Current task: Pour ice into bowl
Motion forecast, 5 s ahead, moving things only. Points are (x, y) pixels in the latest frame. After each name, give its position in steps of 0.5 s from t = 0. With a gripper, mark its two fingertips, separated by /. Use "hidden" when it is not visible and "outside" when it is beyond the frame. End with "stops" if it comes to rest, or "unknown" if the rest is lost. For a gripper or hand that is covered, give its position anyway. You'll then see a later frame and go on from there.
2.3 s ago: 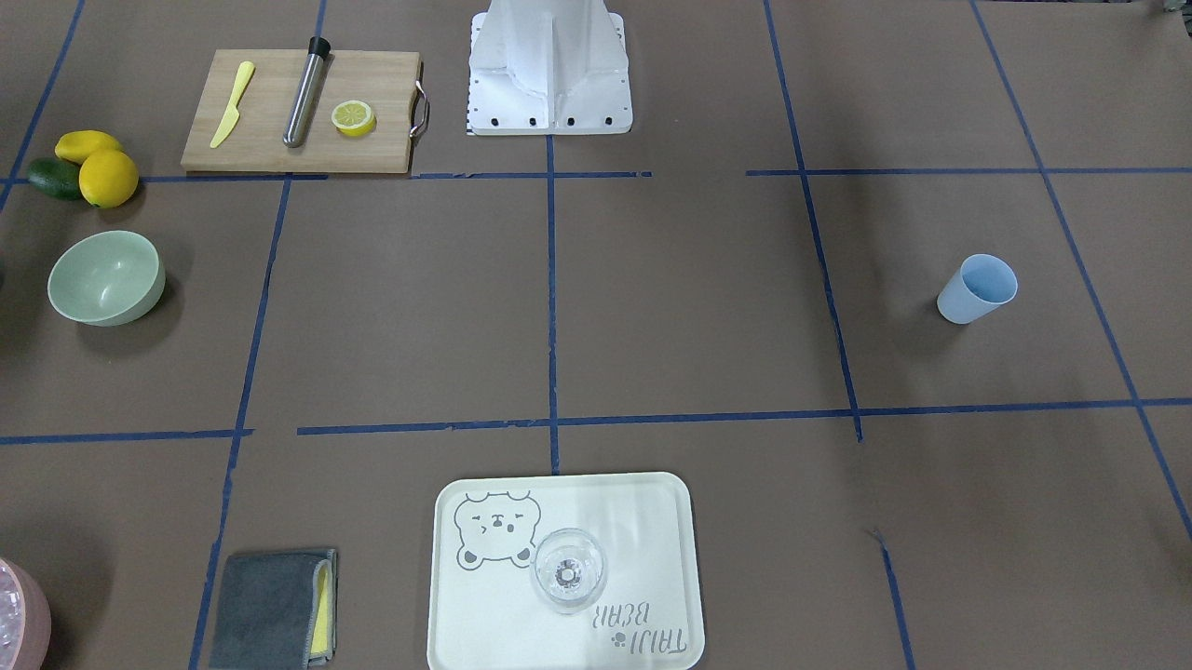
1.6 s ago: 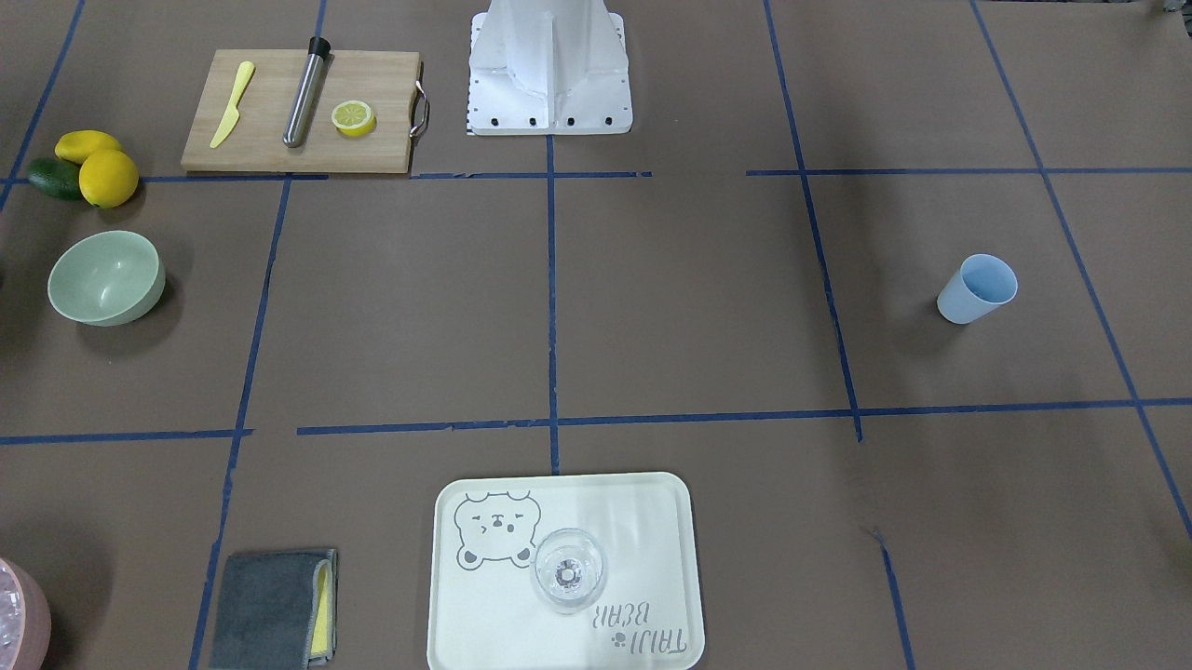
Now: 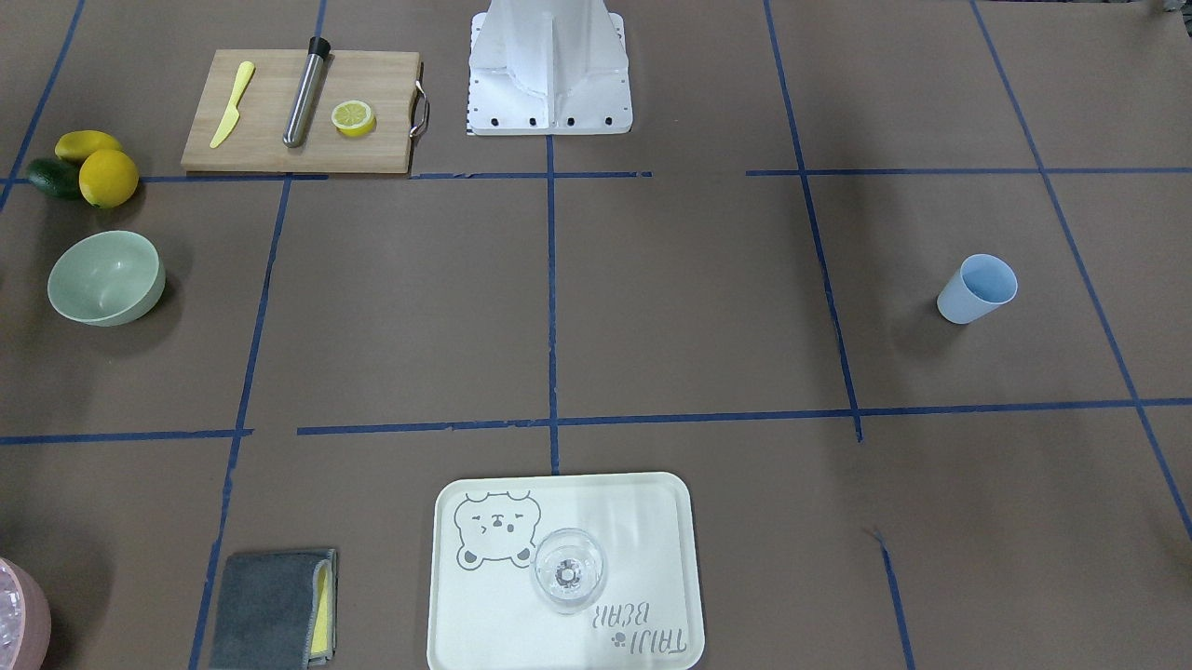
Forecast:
pale green bowl: (106, 277) (106, 277) (110, 278) (125, 279) (196, 279) (306, 278) (425, 278) (562, 279) (691, 281) (694, 286) (696, 290)
robot's right gripper: outside (58, 274)/outside (99, 288)/(36, 305) (83, 299)/(76, 301) (113, 301)/(110, 302) (230, 310)/(227, 312) (403, 294)/(399, 295) (570, 289)/(567, 289) (643, 290)/(640, 290) (653, 296)/(647, 296) (671, 298)/(632, 300)

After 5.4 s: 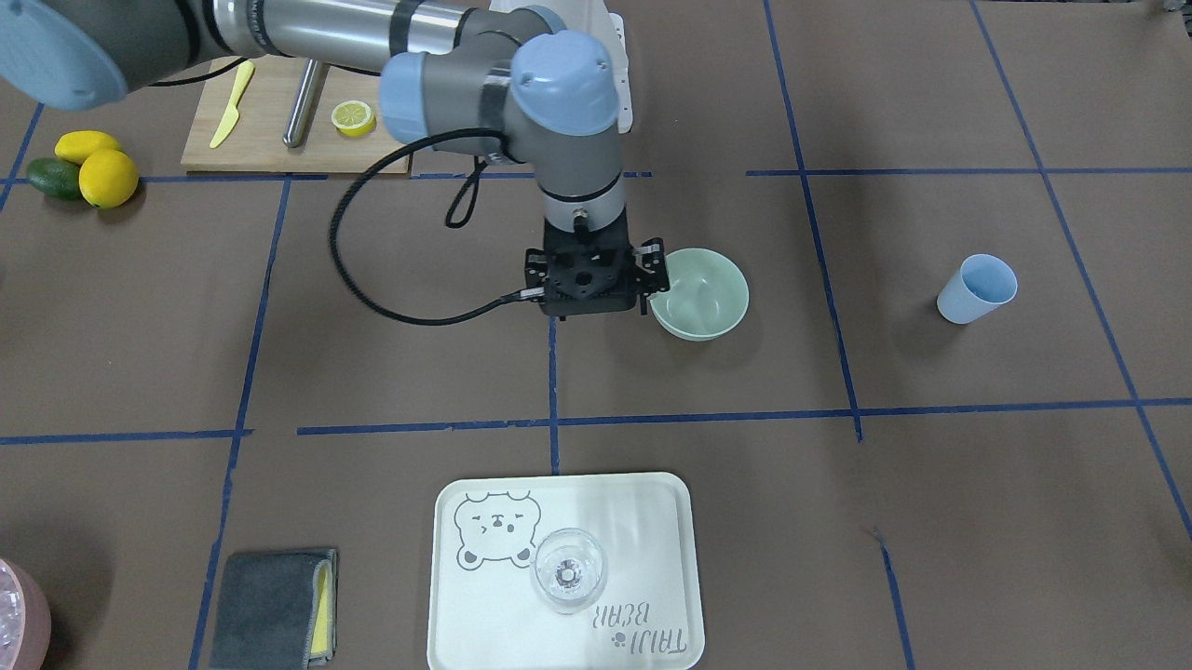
robot's left gripper: outside outside outside outside/(1179, 243) (1138, 260)/(1065, 235) (1077, 244)/(1010, 229) (1023, 246)/(961, 237) (1014, 257)/(955, 254) (997, 285)/(938, 283) (981, 300)/(922, 297) (985, 304)/(928, 301)
robot's right gripper: (635, 312)/(561, 318) (379, 364)/(297, 386) (34, 384)/outside outside outside stops

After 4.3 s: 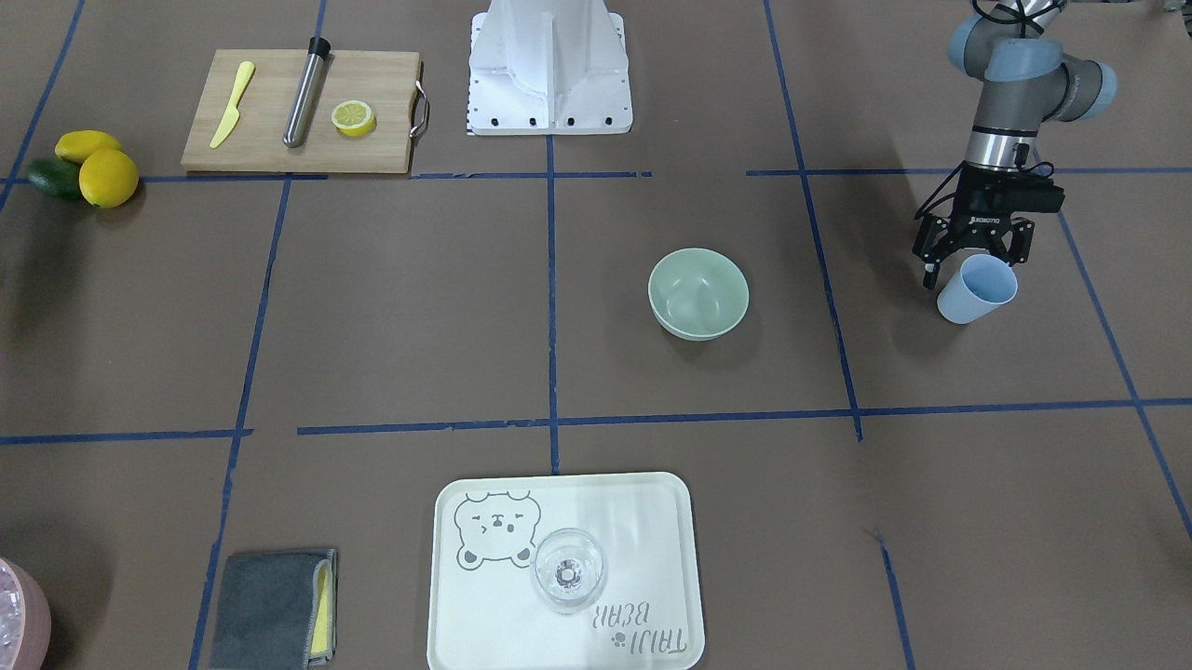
light blue cup: (976, 289) (978, 290) (981, 292) (983, 294) (980, 300) (977, 306) (966, 317) (941, 335) (880, 336) (825, 326) (797, 315)
ice cubes: hidden hidden hidden hidden hidden hidden (963, 322) (938, 341) (879, 342) (838, 337) hidden
robot's left gripper: (988, 293)/(930, 290) (980, 303)/(923, 300) (991, 306)/(934, 302) (999, 310)/(943, 307) (998, 310)/(954, 306) (1025, 321)/(968, 313) (980, 344)/(921, 329) (977, 365)/(914, 354) (906, 370)/(848, 359) (849, 347)/(798, 342) (830, 335)/(791, 338)

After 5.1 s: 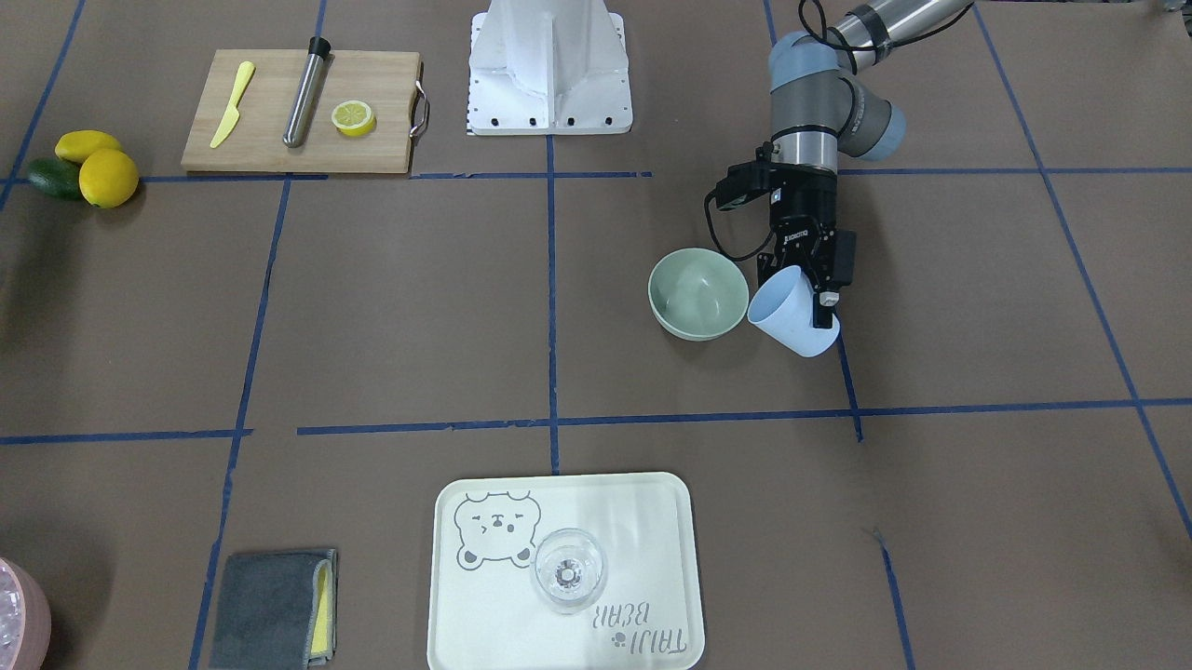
light blue cup: (792, 313) (788, 312) (783, 309) (773, 302) (768, 299) (766, 298) (764, 297) (763, 278) (762, 259) (752, 250) (740, 243)
robot's left gripper: (822, 331)/(786, 336) (810, 324)/(790, 334) (797, 320)/(788, 330) (782, 311)/(783, 322) (770, 309)/(779, 320) (766, 307)/(780, 318) (767, 306)/(783, 317) (767, 304)/(783, 316) (767, 270)/(773, 290) (781, 258)/(750, 276) (771, 264)/(716, 266)

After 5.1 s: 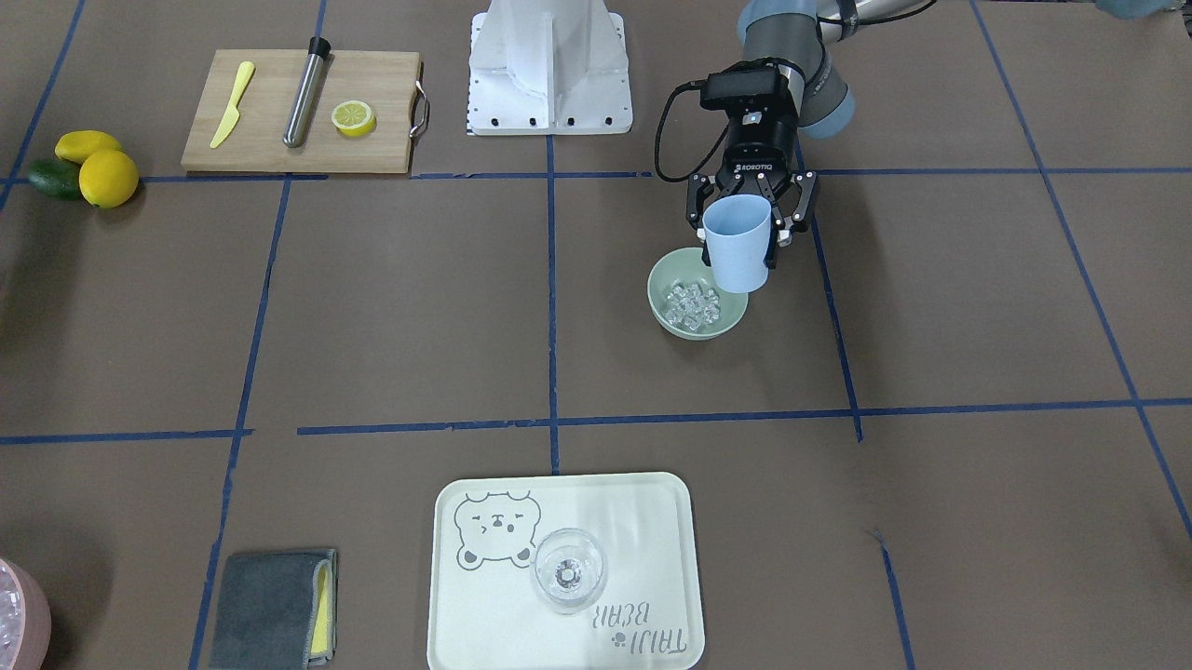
light blue cup: (738, 242) (805, 277) (886, 294) (977, 296) (1029, 296) (1000, 292) (997, 288) (994, 284) stops
robot's left gripper: (767, 267)/(711, 265) (800, 300)/(745, 288) (917, 329)/(866, 318) (1002, 316)/(960, 312) (1049, 318)/(1007, 318) (1008, 311)/(967, 310) (1023, 305)/(978, 305) (1010, 303)/(965, 302) (1005, 302)/(959, 300) (1014, 294)/(951, 292) (1038, 290)/(969, 285)

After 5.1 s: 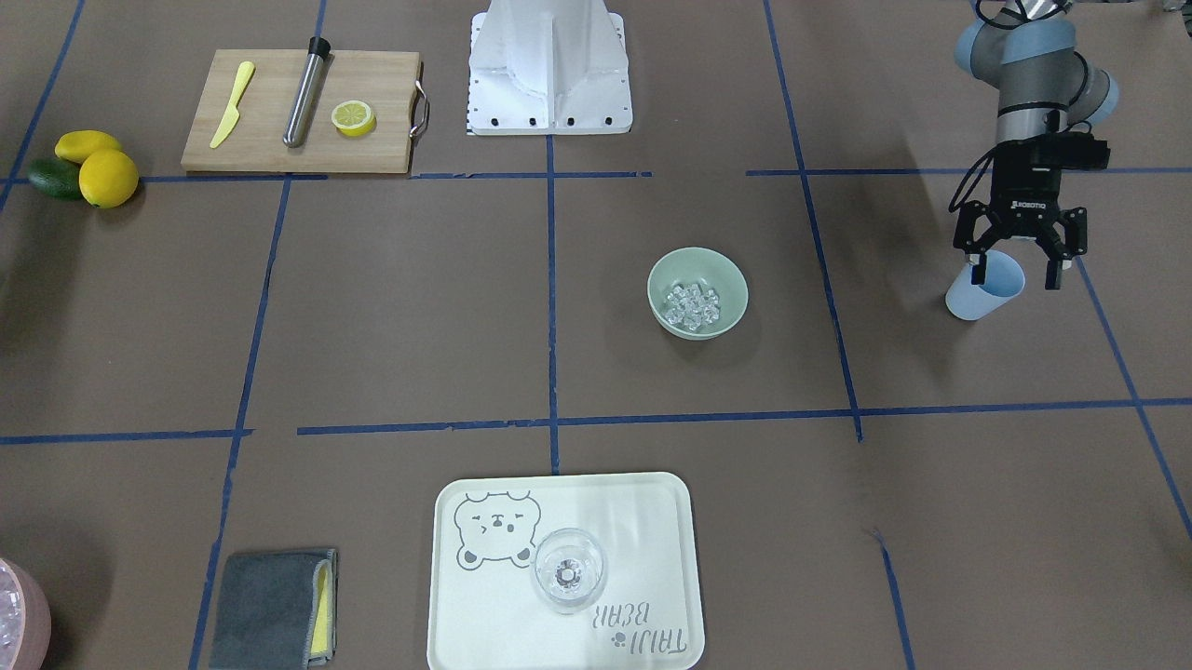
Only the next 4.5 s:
robot's left gripper: (1053, 292)/(982, 287) (1126, 307)/(1043, 300) outside/(1149, 306) outside outside outside stops
robot's right gripper: outside outside outside outside outside (140, 233)/(61, 269) (446, 217)/(373, 245) (635, 257)/(561, 265) (688, 291)/(621, 293) (679, 298)/(619, 300)

